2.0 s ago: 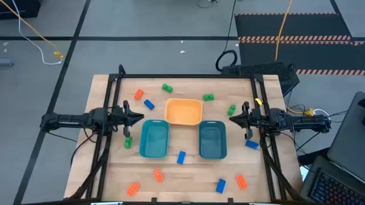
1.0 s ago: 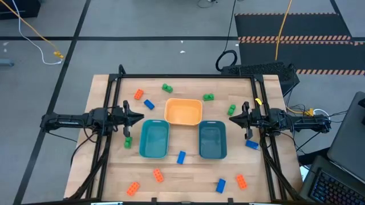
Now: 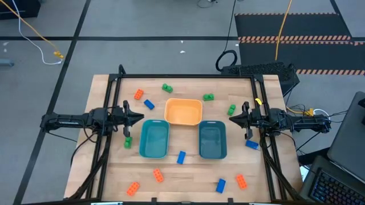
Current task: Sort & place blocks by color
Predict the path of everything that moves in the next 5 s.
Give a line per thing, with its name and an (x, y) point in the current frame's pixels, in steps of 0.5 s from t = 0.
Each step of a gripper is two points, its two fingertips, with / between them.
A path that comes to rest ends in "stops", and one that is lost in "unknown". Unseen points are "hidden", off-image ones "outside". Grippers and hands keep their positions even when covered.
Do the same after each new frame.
robot's left gripper: (145, 116)/(145, 117) (144, 115)/(144, 117) (142, 112)/(142, 114) (144, 102)/(144, 103) (156, 85)/(161, 92) (161, 84)/(165, 92) (162, 81)/(166, 89) (163, 85)/(166, 94) (164, 88)/(167, 97) (163, 89)/(166, 97) (159, 86)/(163, 94)
robot's right gripper: (229, 120)/(229, 120) (229, 120)/(229, 120) (229, 119)/(229, 119) (232, 104)/(233, 101) (219, 94)/(223, 87) (209, 97)/(212, 90) (210, 99)/(213, 93) (210, 98)/(212, 92) (208, 98)/(209, 92) (208, 100)/(209, 96) (206, 95)/(207, 91)

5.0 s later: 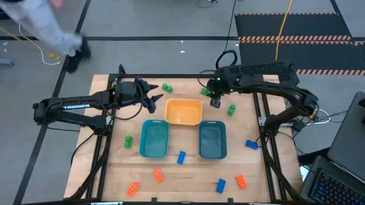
green block: (206, 92) (196, 106) (192, 112) stops
robot's left gripper: (159, 86)/(163, 94) (161, 84)/(165, 91) (162, 86)/(167, 94) (163, 89)/(167, 97) (163, 89)/(167, 97) (164, 92)/(168, 100) (166, 95)/(169, 104) (162, 95)/(165, 105) stops
robot's right gripper: (206, 95)/(207, 91) (195, 107)/(196, 103) (193, 109)/(196, 100) (211, 98)/(218, 90) (225, 104)/(233, 98) (227, 105)/(236, 100) (227, 106)/(236, 102) (228, 108)/(237, 106) (228, 111)/(237, 109) (230, 111)/(236, 110) (222, 106)/(225, 104)

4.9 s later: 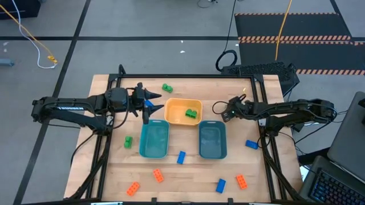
green block: hidden hidden (195, 106) (190, 109) (189, 109) (189, 110) (189, 111) (190, 111) (190, 110) (190, 110) (186, 115)
robot's left gripper: (162, 95)/(164, 105) (162, 94)/(164, 103) (161, 92)/(164, 102) (162, 93)/(164, 102) (162, 92)/(165, 101) (160, 85)/(164, 94) (164, 94)/(168, 102) (171, 106)/(173, 114) stops
robot's right gripper: (226, 109)/(229, 107) (203, 100)/(206, 97) (189, 112)/(191, 108) (188, 112)/(190, 108) (187, 113)/(189, 109) (187, 113)/(189, 109) (187, 113)/(189, 109) (189, 114)/(190, 109) stops

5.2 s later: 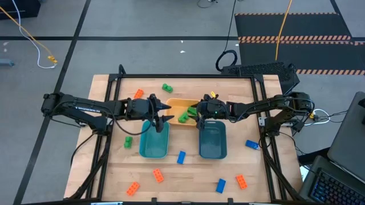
robot's right gripper: (188, 115)/(190, 106) (200, 107)/(204, 98) (210, 111)/(214, 103) (212, 116)/(216, 108) (219, 123)/(222, 116) (234, 135)/(238, 127) (246, 143)/(249, 133) (247, 147)/(252, 135) (247, 148)/(253, 137) (247, 149)/(252, 140) (245, 149)/(247, 145)

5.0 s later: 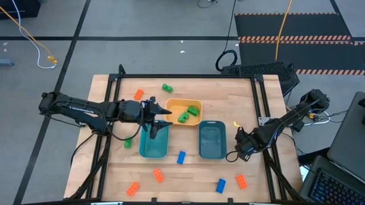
blue block: hidden (229, 137) hidden (209, 147) stops
blue block: (221, 186) (221, 186) (221, 186) (221, 186) (221, 186) (221, 186) (221, 186) (221, 186) (221, 187) (217, 169) (212, 147)
robot's left gripper: (172, 113)/(173, 123) (172, 111)/(173, 121) (171, 113)/(172, 123) (171, 113)/(172, 123) (171, 114)/(172, 123) (172, 111)/(173, 121) (173, 106)/(174, 115) (174, 108)/(175, 117) (177, 113)/(179, 121) (179, 113)/(181, 122) (178, 121)/(180, 130)
robot's right gripper: (245, 149)/(247, 145) (225, 139)/(227, 134) (211, 144)/(213, 140) (211, 149)/(214, 136) (218, 177)/(216, 163) (223, 183)/(215, 172) (226, 187)/(216, 178) (227, 189)/(216, 182) (223, 188)/(219, 185) (213, 176)/(209, 172) (210, 140)/(209, 135)

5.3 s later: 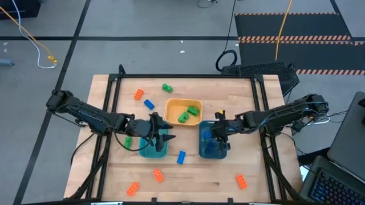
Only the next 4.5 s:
robot's left gripper: (174, 128)/(176, 137) (170, 132)/(172, 141) (151, 105)/(157, 110) (136, 90)/(144, 93) (136, 90)/(143, 93) (136, 91)/(144, 95) (135, 93)/(141, 97) (140, 80)/(142, 81) (137, 90)/(145, 95) (136, 92)/(143, 96)
robot's right gripper: (210, 136)/(210, 131) (211, 136)/(211, 124) (201, 135)/(202, 120) (196, 133)/(197, 117) (195, 132)/(196, 115) (195, 132)/(196, 116) (196, 133)/(196, 116) (198, 132)/(199, 116) (200, 134)/(201, 119) (202, 136)/(202, 120)

